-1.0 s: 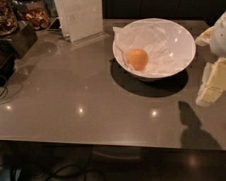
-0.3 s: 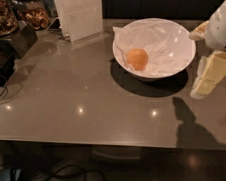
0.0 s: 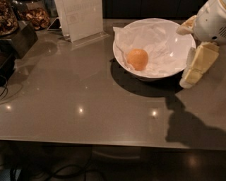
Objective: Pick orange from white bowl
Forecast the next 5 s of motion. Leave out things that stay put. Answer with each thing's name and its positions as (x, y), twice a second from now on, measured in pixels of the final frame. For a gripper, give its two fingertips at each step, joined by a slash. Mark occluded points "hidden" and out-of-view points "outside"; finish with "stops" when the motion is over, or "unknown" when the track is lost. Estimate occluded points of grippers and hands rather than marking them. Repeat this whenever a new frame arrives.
robot gripper: (184, 85)/(178, 31) (174, 75)/(168, 26) (172, 72)/(168, 25) (168, 70)/(164, 26) (161, 68)/(157, 30) (156, 65)/(154, 38) (151, 64)/(150, 44) (147, 67)/(145, 47) (144, 68)/(143, 49) (141, 67)/(139, 49) (138, 67)/(137, 49)

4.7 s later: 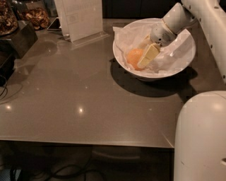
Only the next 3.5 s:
orange: (138, 59) (138, 59) (138, 59) (137, 59) (138, 59) (146, 52) (155, 46) (160, 42)
robot gripper: (139, 66)/(138, 49) (137, 68)/(136, 50) (136, 68)/(135, 51) (136, 68)/(135, 53) (136, 68)/(136, 53) (143, 63)/(143, 47) (151, 58)/(151, 40) (156, 54)/(155, 36)

